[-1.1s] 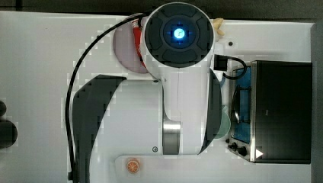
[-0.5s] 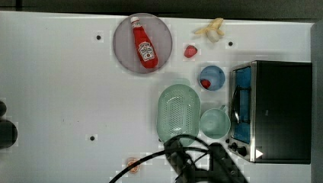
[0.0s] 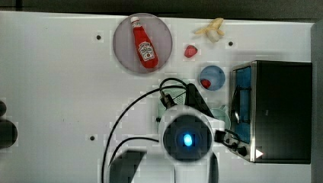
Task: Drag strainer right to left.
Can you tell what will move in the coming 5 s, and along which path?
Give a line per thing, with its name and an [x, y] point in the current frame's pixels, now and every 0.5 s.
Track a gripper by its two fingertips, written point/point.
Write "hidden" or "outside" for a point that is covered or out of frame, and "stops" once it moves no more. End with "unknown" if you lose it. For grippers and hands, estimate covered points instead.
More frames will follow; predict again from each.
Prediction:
green oval strainer: [179, 115] [179, 115] [178, 115] [175, 114] [166, 112] [152, 115] [136, 114] [120, 113] [108, 108] [85, 107] [72, 107]
gripper: [185, 131]/[170, 105] [177, 126]/[170, 104] [170, 117]/[167, 96] [162, 118]/[160, 98] [151, 119]/[150, 99] [136, 121]/[137, 101] [116, 119]/[116, 99] [104, 119]/[104, 99] [91, 112]/[94, 92] [79, 109]/[81, 89] [62, 110]/[64, 90]

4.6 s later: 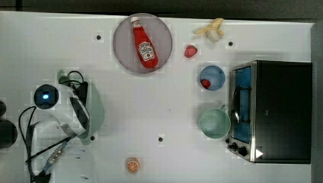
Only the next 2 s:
green oval strainer: [77, 107] [70, 107] hidden hidden hidden
gripper: [74, 110]/[76, 90] [64, 114]/[65, 93] [73, 127]/[70, 105] [84, 108]/[72, 79] [171, 105]/[159, 71]

